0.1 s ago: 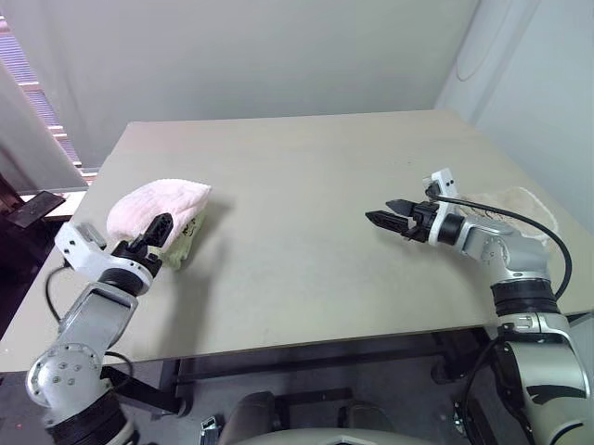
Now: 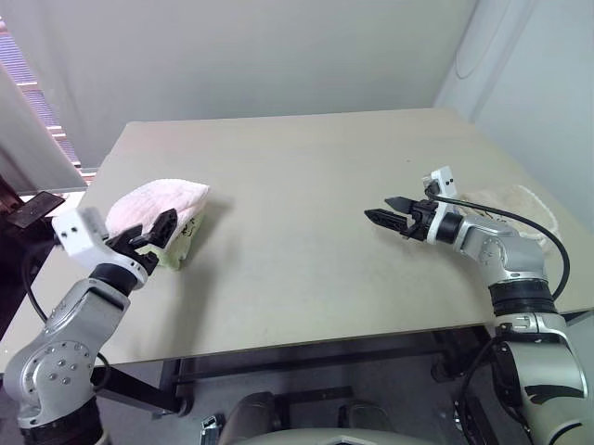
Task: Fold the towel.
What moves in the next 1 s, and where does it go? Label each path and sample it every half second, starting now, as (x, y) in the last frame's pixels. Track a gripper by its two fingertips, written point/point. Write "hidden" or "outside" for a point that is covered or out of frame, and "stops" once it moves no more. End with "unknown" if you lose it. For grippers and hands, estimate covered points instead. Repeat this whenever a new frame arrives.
left gripper: (162, 213)/(175, 210) (231, 193)/(250, 211) (264, 186)/(283, 213)
right gripper: (384, 199)/(364, 211) (396, 196)/(374, 211) (401, 205)/(379, 222)

